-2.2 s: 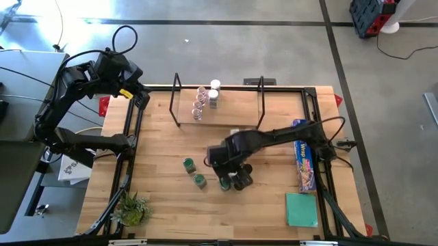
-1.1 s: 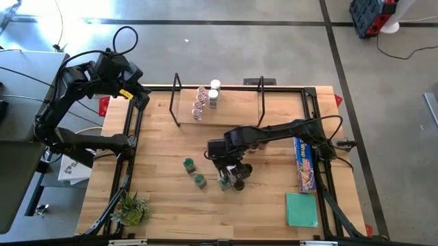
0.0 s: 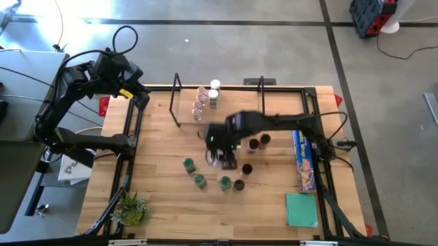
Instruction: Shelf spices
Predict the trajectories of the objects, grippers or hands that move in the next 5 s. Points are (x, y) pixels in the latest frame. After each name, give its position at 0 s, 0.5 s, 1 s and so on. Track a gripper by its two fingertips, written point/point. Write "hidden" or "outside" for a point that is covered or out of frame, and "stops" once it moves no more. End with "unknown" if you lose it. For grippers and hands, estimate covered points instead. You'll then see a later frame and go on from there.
white-capped spice jar: (215, 156) (205, 105) (205, 102) (207, 104) (208, 104) (211, 107) (212, 107) hidden hidden hidden hidden
robot's right gripper: (221, 158)/(220, 149) (214, 112)/(219, 106) (213, 111)/(219, 106) (210, 108)/(216, 101) (210, 108)/(215, 99) (222, 114)/(223, 112) (220, 106)/(221, 105) (216, 118)/(216, 116) (204, 125)/(204, 124) (209, 111)/(210, 110) (209, 113)/(210, 112)

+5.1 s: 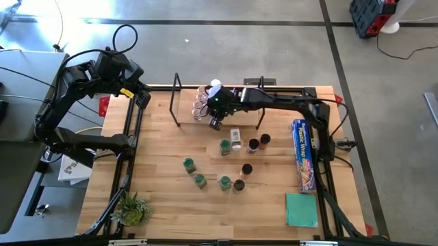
white-capped spice jar: (235, 139) hidden hidden hidden hidden (235, 141) (227, 137) (220, 129) (218, 129) (214, 131) (208, 129)
purple-labelled spice bottle: (253, 146) (253, 146) (253, 146) (254, 148) (256, 151) (258, 155) stops
robot's left gripper: (151, 89)/(151, 89) (151, 89)/(151, 89) (151, 90)/(151, 90) (151, 90)/(151, 90) (151, 90)/(151, 90) (151, 90)/(152, 90) (179, 98)/(179, 102) (212, 113)/(206, 125) (221, 121)/(213, 132) (224, 123)/(218, 133) (208, 127)/(205, 136)
robot's right gripper: (211, 114)/(212, 113) (237, 146)/(237, 144) (232, 143)/(239, 138) (234, 148)/(243, 144) (233, 149)/(241, 145) (239, 154)/(245, 152) (231, 149)/(235, 150) (223, 135)/(227, 137) (223, 135)/(227, 137) (223, 135)/(226, 137) (222, 124)/(225, 123)

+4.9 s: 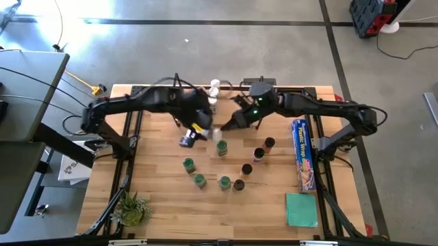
white-capped spice jar: (211, 133) (194, 113) (191, 111) (191, 111) (195, 111) (206, 113) (212, 115) stops
robot's left gripper: (210, 130)/(206, 139) (197, 118)/(195, 125) (196, 116)/(194, 123) (195, 116)/(193, 124) (194, 118)/(193, 126) (178, 109)/(179, 118) (173, 108)/(174, 116) stops
robot's right gripper: (222, 128)/(225, 128) (212, 108)/(216, 98) (188, 104)/(192, 92) (187, 116)/(189, 104) (187, 115)/(189, 107) (208, 123)/(210, 115) (210, 116)/(212, 109) (209, 118)/(211, 110) (209, 117)/(211, 109) stops

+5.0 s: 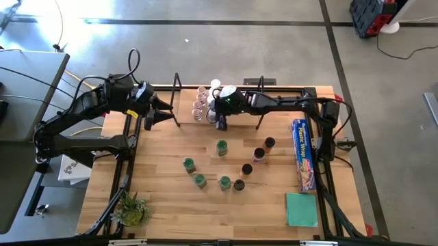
black-capped tan spice bottle: (246, 171) (246, 171) (246, 171) (246, 171) (246, 171) (246, 171) (246, 171) (245, 171) (237, 181) hidden hidden
black-capped dark spice bottle: (238, 187) (238, 187) (238, 187) (238, 187) (238, 187) (238, 187) (238, 187) (238, 187) (231, 201) stops
robot's right gripper: (208, 118)/(209, 106) (204, 110)/(206, 98) (220, 127)/(220, 124) (216, 122)/(216, 120) (214, 116)/(214, 115) (217, 113)/(217, 111) (254, 157)/(254, 149) (256, 162)/(259, 149) (251, 160)/(254, 148) (241, 172)/(239, 159) (234, 189)/(231, 174)

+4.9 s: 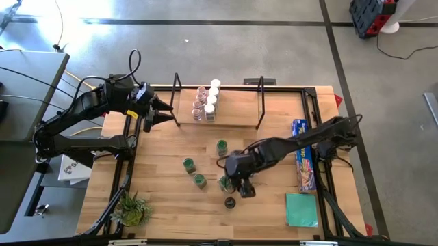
black-capped red spice bottle: hidden (268, 145) (268, 145) (268, 145) (268, 145) (268, 145) (268, 145) (268, 145) (268, 145) (268, 145) (260, 139)
robot's left gripper: (173, 109)/(174, 118) (173, 109)/(174, 118) (173, 109)/(174, 118) (173, 107)/(175, 116) (173, 95)/(176, 104) (173, 92)/(177, 100) stops
robot's right gripper: (235, 189)/(232, 174) (236, 189)/(235, 175) (237, 182)/(238, 173) (231, 107)/(236, 101) (228, 85)/(233, 80) (226, 89)/(231, 83) (225, 87)/(231, 80) (253, 96)/(257, 85) (272, 144)/(273, 134) (267, 149)/(268, 139) (262, 146)/(263, 139)

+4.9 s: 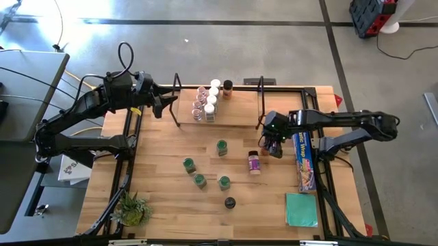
purple-labelled spice bottle: (254, 163) (253, 163) (254, 163) (255, 163) (255, 163) (255, 163) (253, 163) (254, 163) (254, 163) (246, 152) (224, 115)
black-capped red spice bottle: (267, 147) (235, 107) hidden hidden hidden (226, 98) stops
robot's left gripper: (173, 90)/(178, 97) (173, 90)/(178, 97) (173, 90)/(178, 97) (173, 89)/(178, 96) (173, 90)/(178, 97) (173, 90)/(178, 96) (173, 92)/(178, 99) (169, 104)/(173, 111) (168, 104)/(171, 112) (168, 104)/(171, 111) (183, 101)/(185, 108)
robot's right gripper: (265, 149)/(266, 141) (235, 106)/(238, 99) (221, 99)/(224, 93) (222, 98)/(226, 90) (222, 92)/(226, 83) (252, 136)/(255, 128) (252, 153)/(260, 147) (248, 155)/(260, 154) (246, 156)/(257, 154) (241, 150)/(248, 149) (212, 95)/(218, 90)

